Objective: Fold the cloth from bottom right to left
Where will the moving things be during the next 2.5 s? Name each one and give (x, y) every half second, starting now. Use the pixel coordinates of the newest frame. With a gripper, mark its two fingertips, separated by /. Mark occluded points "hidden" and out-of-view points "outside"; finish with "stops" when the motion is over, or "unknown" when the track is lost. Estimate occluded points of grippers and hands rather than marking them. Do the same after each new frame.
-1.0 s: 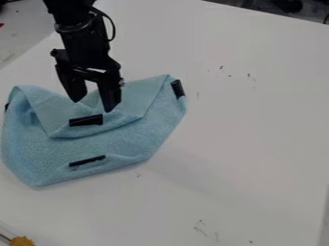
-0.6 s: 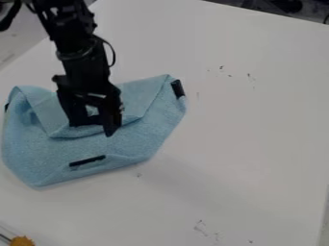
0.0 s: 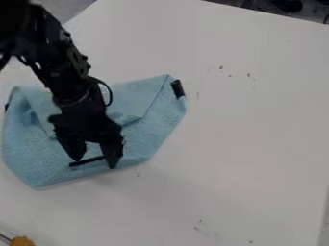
light blue cloth: (89, 130) (89, 130) (88, 126) (86, 122) (87, 117) (92, 110)
black robot gripper: (78, 161)/(112, 169) (76, 162)/(107, 169) (78, 145)/(98, 149) (79, 127)/(89, 129) (80, 110)/(85, 112) (81, 96)/(86, 97)

